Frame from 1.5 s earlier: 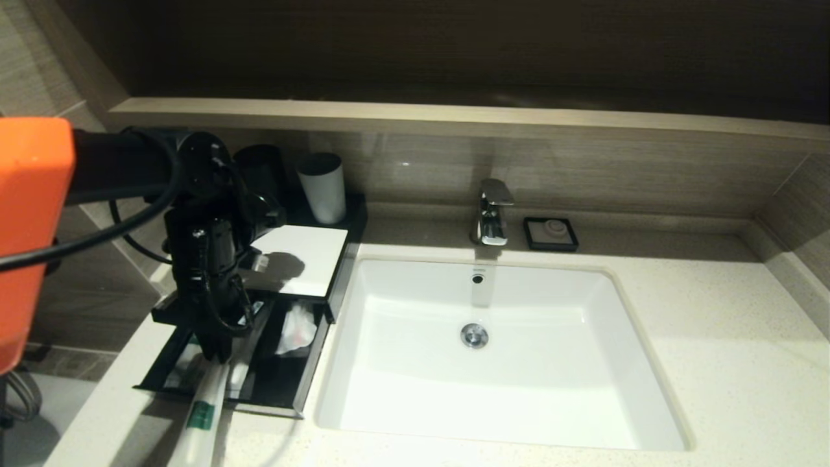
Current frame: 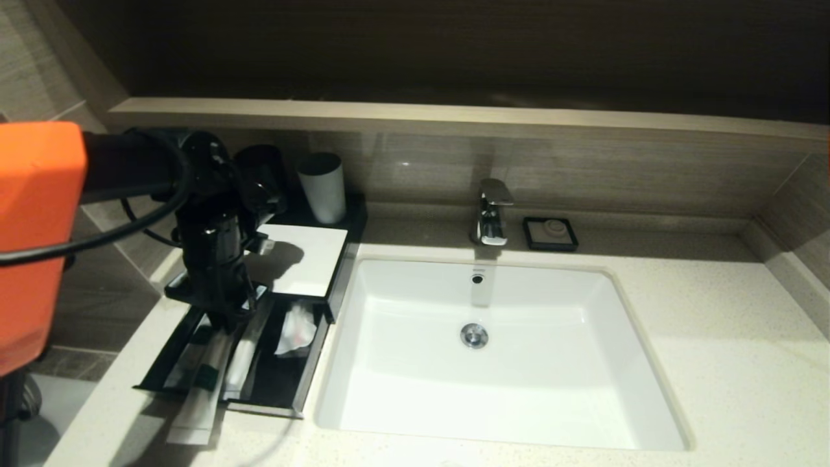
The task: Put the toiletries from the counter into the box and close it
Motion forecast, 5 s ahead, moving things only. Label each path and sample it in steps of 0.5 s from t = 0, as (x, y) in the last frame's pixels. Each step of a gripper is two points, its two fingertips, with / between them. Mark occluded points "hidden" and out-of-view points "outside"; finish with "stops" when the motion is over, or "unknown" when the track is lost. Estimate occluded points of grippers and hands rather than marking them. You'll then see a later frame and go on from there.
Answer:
long white toiletry packet with green label: (207, 379) (211, 374) (215, 369) stops
robot's left gripper: (221, 329)/(223, 329) (225, 321)/(227, 322) (222, 318)/(226, 320) (197, 309)/(239, 323) (187, 321)/(254, 328) (193, 343)/(238, 338) (165, 396)/(167, 395) (140, 447)/(142, 447) outside outside outside

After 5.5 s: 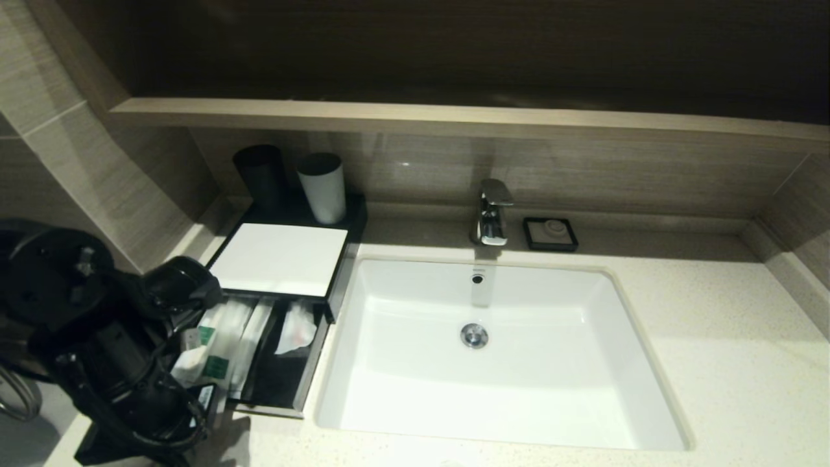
long white toiletry packet with green label: (218, 366) (218, 366) (220, 362) (222, 359) (224, 355) (225, 352) (227, 348) (229, 343) stops
robot's left gripper: (184, 466)/(186, 465) (191, 459)/(193, 458) (193, 444)/(195, 443) (197, 431)/(200, 431) (200, 418)/(202, 417) (203, 412)/(205, 412) (205, 401)/(207, 400) (208, 387)/(210, 387) (201, 367)/(203, 367) (195, 342)/(197, 342) (214, 329)/(216, 329)

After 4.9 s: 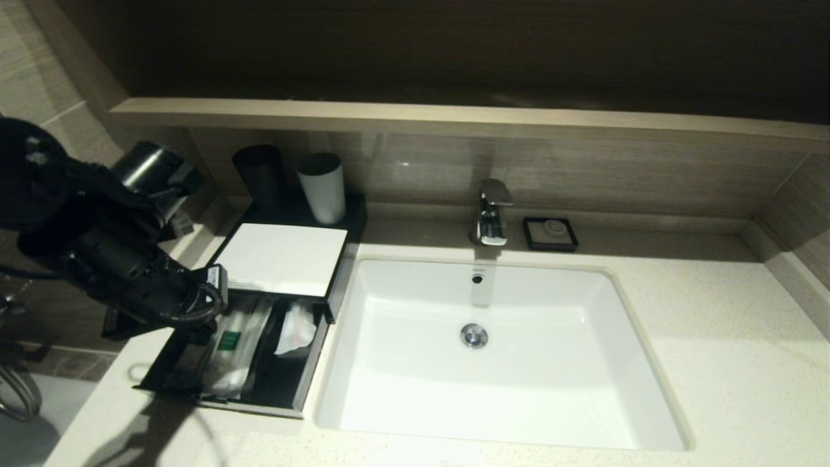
robot's left gripper: (207, 330)/(209, 330) (274, 330)/(276, 330) (356, 363)/(358, 364) (418, 395)/(421, 396) (429, 431)/(471, 451) (420, 459)/outside (411, 460)/outside (411, 461)/outside (411, 463)/outside (412, 465)/outside outside

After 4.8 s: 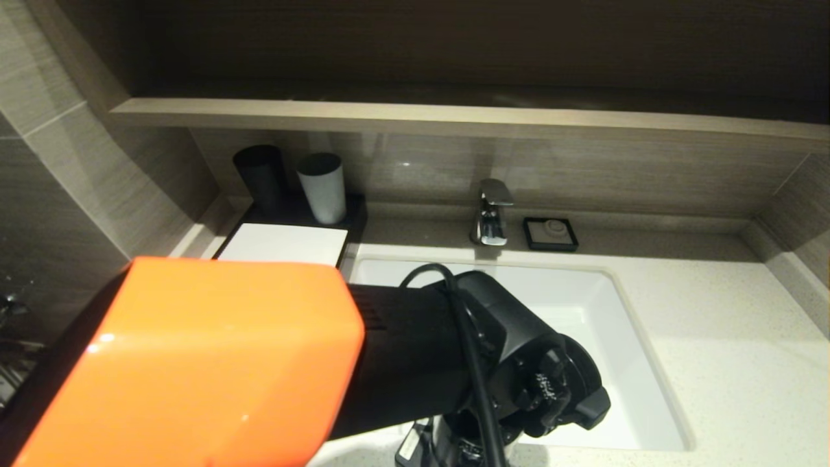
small white sachet with green label: hidden hidden hidden hidden (363, 429) (335, 389) (302, 352) (280, 335) (275, 344) (274, 353) (276, 353)
robot's left gripper: outside outside outside outside (376, 422)/(378, 423) (323, 358)/(325, 359) (290, 328)/(291, 328) (264, 321)/(267, 321) (262, 333)/(264, 333) (263, 344)/(265, 344) (264, 344)/(266, 344)

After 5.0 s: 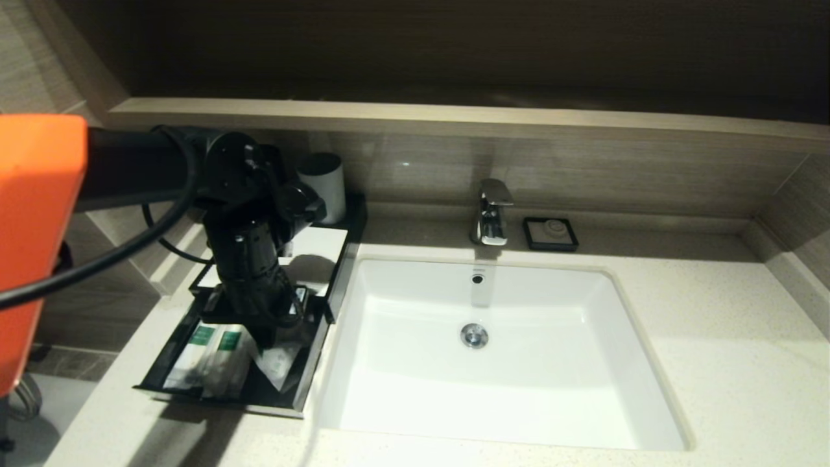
robot's left gripper: (264, 344)/(266, 344) (268, 339)/(270, 339) (250, 334)/(285, 336) (223, 323)/(288, 324) (177, 372)/(246, 372) (173, 425)/(176, 425) (169, 456)/(172, 455) (185, 453)/(188, 453) (194, 451)/(196, 451) (201, 442)/(203, 442) (213, 431)/(215, 431)

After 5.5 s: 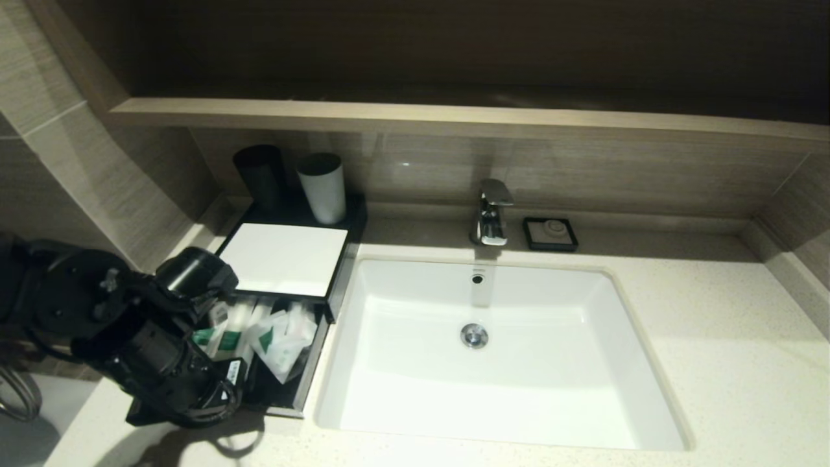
long white toiletry packet with green label: (230, 341) (236, 327) (242, 314) (246, 305) hidden hidden hidden hidden hidden hidden hidden
small white sachet with green label: (279, 344) (280, 337) (283, 331) (287, 327) (292, 317) hidden hidden hidden hidden hidden hidden
black box drawer: (237, 349) (244, 335) (250, 321) (256, 311) (262, 300) (267, 289) (272, 278) stops
robot's left gripper: (220, 417)/(222, 417) (225, 396)/(227, 396) (233, 384)/(235, 384) (241, 371)/(243, 371) (248, 358)/(249, 357) (251, 338)/(253, 338) (257, 326)/(258, 325) (259, 319)/(261, 318) (252, 317)/(254, 317) (248, 312)/(249, 311) (227, 325)/(229, 325)

